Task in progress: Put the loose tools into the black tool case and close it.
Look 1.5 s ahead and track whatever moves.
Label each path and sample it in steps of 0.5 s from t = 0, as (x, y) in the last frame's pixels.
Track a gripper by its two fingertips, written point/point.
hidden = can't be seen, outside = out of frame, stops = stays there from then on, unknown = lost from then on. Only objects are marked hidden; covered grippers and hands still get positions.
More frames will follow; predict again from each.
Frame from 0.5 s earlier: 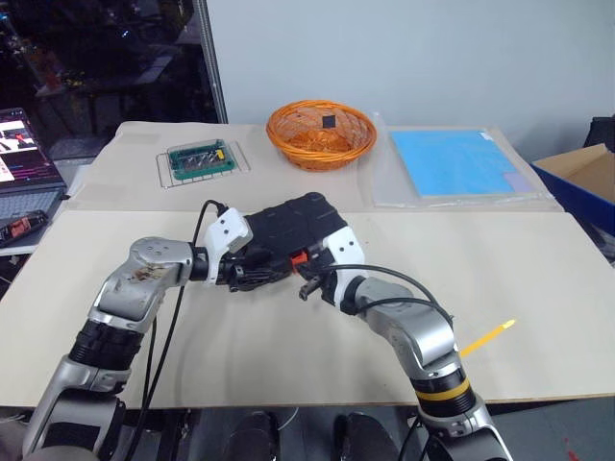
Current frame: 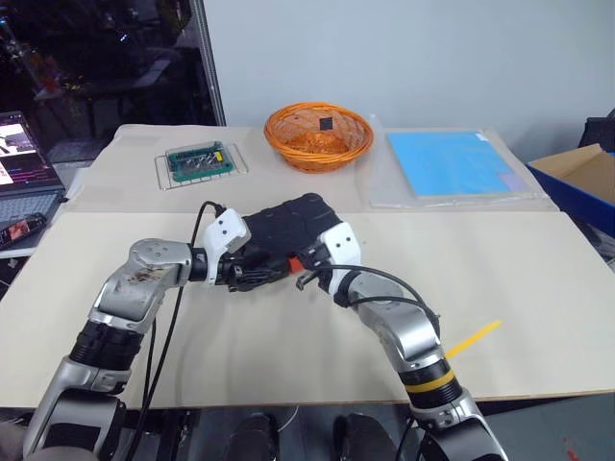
left gripper: (271, 254)/(290, 273) (265, 259)/(284, 278) (253, 264)/(271, 286) (239, 268)/(256, 297)
right gripper: (297, 252)/(295, 258) (287, 257)/(285, 264) (319, 267)/(307, 284) (370, 279)/(346, 311)

